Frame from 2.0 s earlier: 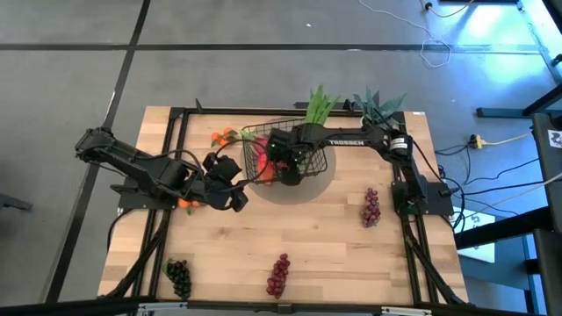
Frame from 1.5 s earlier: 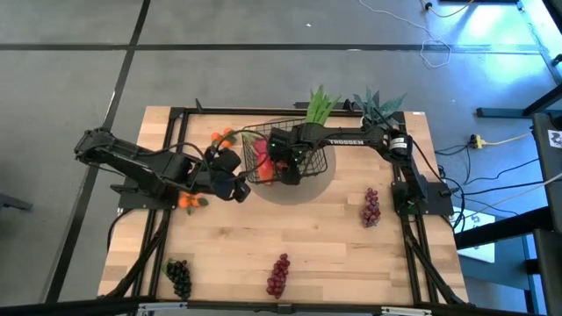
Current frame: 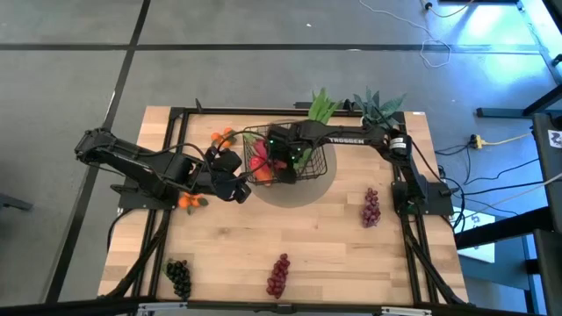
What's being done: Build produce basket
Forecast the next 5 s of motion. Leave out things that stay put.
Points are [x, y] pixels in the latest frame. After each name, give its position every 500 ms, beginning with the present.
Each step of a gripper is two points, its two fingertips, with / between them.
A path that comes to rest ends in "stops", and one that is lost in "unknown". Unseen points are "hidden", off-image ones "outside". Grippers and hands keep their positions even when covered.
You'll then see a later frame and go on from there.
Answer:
purple grape bunch: [371, 208] [371, 208] [371, 208] [371, 208] [371, 208] [369, 207] [366, 205] [364, 204] [357, 192] hidden hidden
robot's left gripper: [245, 163]/[252, 173] [245, 164]/[252, 173] [245, 164]/[252, 173] [252, 170]/[258, 180] [258, 169]/[263, 180] [261, 166]/[266, 177] stops
robot's right gripper: [280, 174]/[282, 158] [284, 160]/[287, 142] [305, 177]/[310, 158] [344, 205]/[358, 191] [367, 214]/[384, 203] [366, 215]/[381, 205] [363, 217]/[372, 210] [354, 211]/[356, 208] [344, 203]/[346, 200] [337, 167]/[339, 165] [322, 144]/[324, 141]

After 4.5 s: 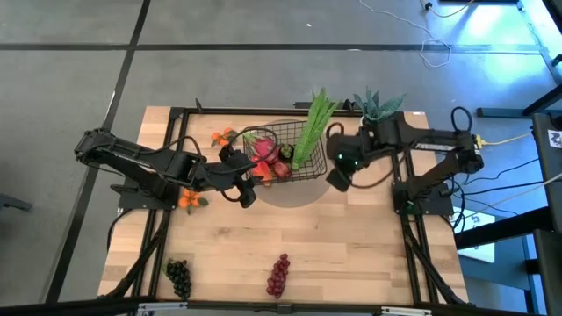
purple grape bunch: hidden hidden [312, 141] [304, 143] [299, 144] [298, 145] [297, 145] [297, 145] [297, 145] [298, 143] [299, 141]
robot's right gripper: [337, 167]/[339, 165] [322, 144]/[324, 141] [307, 155]/[308, 153] [304, 155]/[304, 153] [303, 155]/[304, 152] [301, 155]/[302, 152] [301, 157]/[301, 155] [301, 157]/[301, 155] [302, 160]/[303, 153] [307, 156]/[307, 149] [309, 151]/[309, 143]

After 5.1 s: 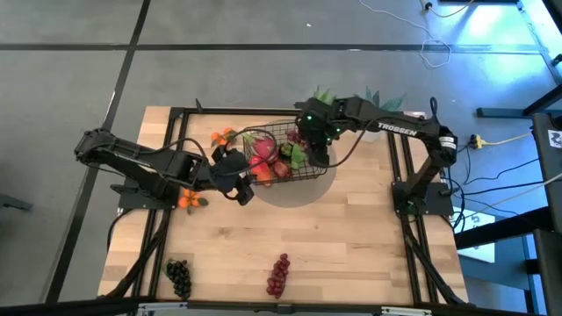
purple grape bunch: [299, 140] [299, 143] [300, 148] [300, 153] [299, 157] [299, 163] [300, 167] stops
robot's left gripper: [252, 165]/[258, 175] [251, 165]/[257, 175] [251, 165]/[257, 175] [251, 165]/[257, 175] [251, 165]/[257, 175] [250, 165]/[256, 175] [244, 166]/[251, 176] [234, 187]/[241, 196] [223, 209]/[231, 216] [204, 231]/[214, 236] [174, 264]/[185, 269]
robot's right gripper: [307, 152]/[308, 144] [306, 158]/[307, 151] [306, 162]/[307, 155] [306, 162]/[306, 155] [306, 163]/[306, 157] [306, 165]/[305, 157] [312, 169]/[311, 159] [312, 169]/[312, 158] [317, 178]/[314, 166] [315, 179]/[312, 166] [312, 178]/[309, 165]

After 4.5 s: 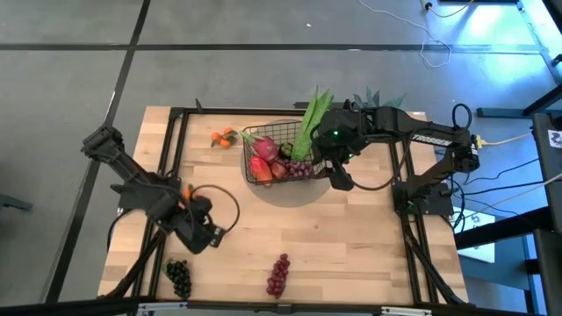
black grape bunch: [178, 278] hidden hidden hidden hidden hidden hidden hidden hidden hidden [277, 141]
robot's left gripper: [204, 231]/[214, 236] [174, 264]/[185, 269] [167, 274]/[178, 279] [171, 270]/[180, 275] [174, 270]/[175, 270] [182, 267]/[182, 267] [191, 259]/[191, 259] [206, 245]/[206, 245] [229, 210]/[229, 210] [253, 147]/[253, 147] [276, 123]/[276, 123]
robot's right gripper: [315, 179]/[312, 166] [312, 178]/[309, 165] [309, 176]/[306, 164] [309, 176]/[306, 164] [309, 176]/[306, 164] [309, 176]/[306, 164] [309, 177]/[306, 164] [311, 176]/[307, 163] [313, 167]/[311, 154] [318, 160]/[316, 146] [323, 141]/[324, 127]

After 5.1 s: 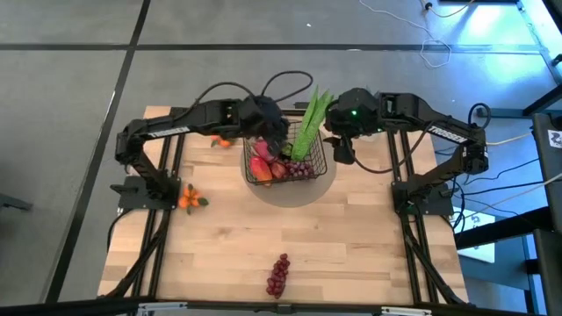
robot's left gripper: [279, 124]/[279, 124] [286, 134]/[286, 134] [281, 136]/[281, 136] [277, 128]/[278, 129] [275, 128]/[278, 131] [239, 137]/[244, 139] [219, 137]/[224, 139] [223, 136]/[228, 137] [223, 136]/[227, 138] [223, 137]/[225, 138] [219, 138]/[220, 138]

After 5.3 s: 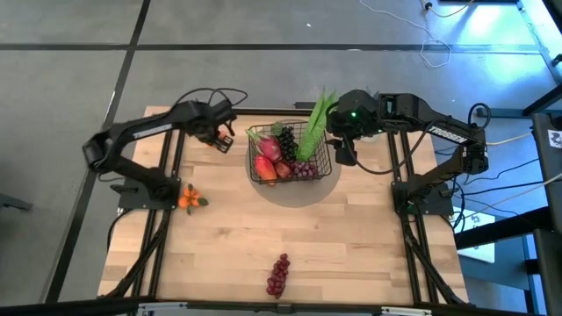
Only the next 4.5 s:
small orange cluster: [219, 135] [239, 146] [260, 158] [277, 167] stops
robot's left gripper: [213, 137]/[213, 137] [238, 152]/[238, 152] [268, 164]/[268, 164] [270, 165]/[271, 166] [268, 162]/[271, 166] [228, 177]/[231, 180] [197, 197]/[202, 198] [190, 192]/[195, 194] [185, 199]/[190, 200] [185, 197]/[189, 198]
robot's right gripper: [326, 142]/[326, 129] [325, 142]/[326, 128] [324, 141]/[325, 128] [324, 141]/[325, 128] [324, 141]/[325, 128] [323, 146]/[323, 133] [328, 177]/[322, 165] [328, 185]/[321, 173] stops

